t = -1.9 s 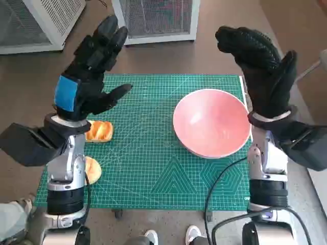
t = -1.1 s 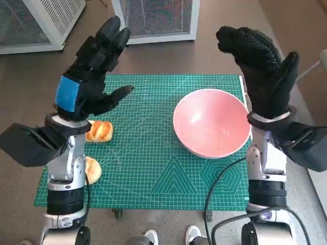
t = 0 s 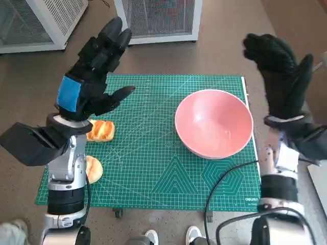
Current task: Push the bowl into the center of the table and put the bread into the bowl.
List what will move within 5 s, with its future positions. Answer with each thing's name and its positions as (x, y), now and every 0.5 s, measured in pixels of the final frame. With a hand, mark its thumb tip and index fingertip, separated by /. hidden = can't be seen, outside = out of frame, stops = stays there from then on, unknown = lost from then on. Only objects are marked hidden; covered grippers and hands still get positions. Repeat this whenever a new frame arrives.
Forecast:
pink bowl: (212, 124) (212, 124) (212, 124) (208, 125) (193, 131) (184, 131) (172, 129) (163, 131) (161, 131) stops
left robot hand: (135, 88)/(130, 30) (136, 89)/(131, 31) (136, 88)/(130, 31) (135, 89)/(129, 30) (129, 91)/(123, 35) (123, 95)/(117, 38) (119, 96)/(112, 39) (115, 98)/(109, 43) (111, 97)/(103, 41) (107, 96)/(97, 39) (102, 96)/(90, 35)
right robot hand: (310, 55)/(246, 39) (310, 64)/(263, 56) (298, 75)/(263, 74) (272, 87)/(243, 88) (254, 91)/(227, 92) (240, 91)/(214, 91) (229, 84)/(202, 85) (218, 81)/(191, 85) (227, 67)/(197, 69) (238, 54)/(202, 54) (266, 48)/(205, 35)

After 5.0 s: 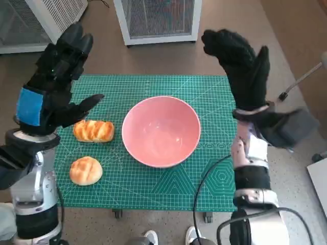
long ridged bread: (92, 131) (92, 131) (92, 131) (92, 131) (92, 131) (92, 131) (92, 131) hidden (91, 130) (90, 132) (93, 120)
left robot hand: (103, 95)/(90, 35) (90, 109)/(77, 32) (75, 125)/(75, 51) (78, 140)/(86, 83) (82, 141)/(90, 91) (89, 142)/(99, 99) (95, 142)/(105, 104) (98, 143)/(109, 110) (98, 141)/(108, 113) (95, 140)/(104, 114) (97, 130)/(107, 101)
right robot hand: (265, 46)/(204, 34) (279, 64)/(210, 48) (279, 65)/(208, 46) (277, 70)/(206, 51) (286, 75)/(206, 51) (296, 84)/(210, 54) (304, 90)/(213, 55) (306, 90)/(214, 56) (307, 90)/(215, 56) stops

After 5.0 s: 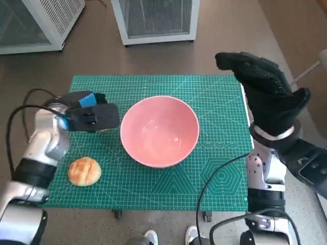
long ridged bread: (93, 120) (102, 101) (129, 108) (148, 120) (156, 126) (157, 127) (164, 123) (161, 135) (160, 144) stops
left robot hand: (97, 130)/(107, 101) (105, 113)/(121, 88) (126, 123)/(148, 96) (143, 132)/(169, 110) (149, 136)/(176, 118) (148, 138)/(177, 115) (145, 139)/(176, 101) (125, 142)/(151, 86) (90, 161)/(111, 95) (65, 187)/(90, 119) (66, 203)/(92, 137)
right robot hand: (309, 91)/(216, 56) (310, 89)/(217, 56) (310, 89)/(218, 56) (313, 89)/(220, 55) (314, 91)/(222, 57) (315, 92)/(223, 58) (316, 91)/(224, 58) (313, 93)/(222, 59) stops

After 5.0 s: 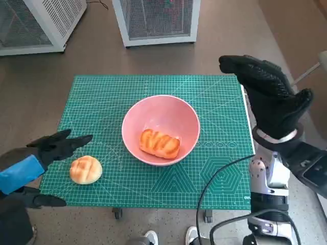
round bread bun: (85, 171) (85, 171) (85, 171) (85, 171) (85, 171) (85, 169) (86, 167) (84, 157) (86, 143) (101, 119) (146, 115)
left robot hand: (66, 203)/(92, 137) (75, 198)/(98, 139) (79, 194)/(98, 142) (83, 189)/(98, 144) (86, 185)/(98, 147) (88, 182)/(100, 152) (89, 178)/(101, 154) (87, 169)/(99, 146) (87, 156)/(101, 133) (99, 133)/(118, 108) (141, 126)/(162, 106)
right robot hand: (311, 91)/(220, 60) (313, 91)/(221, 60) (314, 91)/(222, 60) (316, 91)/(222, 60) (317, 91)/(223, 60) (318, 92)/(223, 61) (318, 93)/(223, 61) (319, 93)/(224, 62) (319, 93)/(224, 62) (317, 92)/(224, 62) (318, 89)/(225, 60)

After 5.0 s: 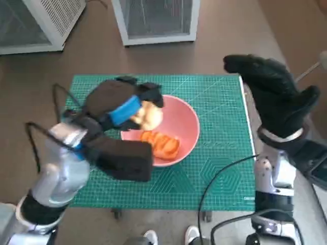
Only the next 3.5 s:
round bread bun: (146, 115) (167, 113) (167, 117) (170, 120) (170, 124) stops
left robot hand: (141, 126)/(162, 106) (161, 124)/(184, 107) (163, 128)/(183, 111) (159, 128)/(188, 92) (151, 113)/(159, 52) (131, 94)/(124, 18) (113, 83)/(105, 8) (112, 84)/(107, 10)
right robot hand: (318, 89)/(225, 60) (324, 89)/(229, 60) (326, 91)/(231, 59) (325, 92)/(231, 60) (323, 83)/(229, 54) (319, 66)/(225, 41) (308, 48)/(219, 27) (297, 37)/(214, 20)

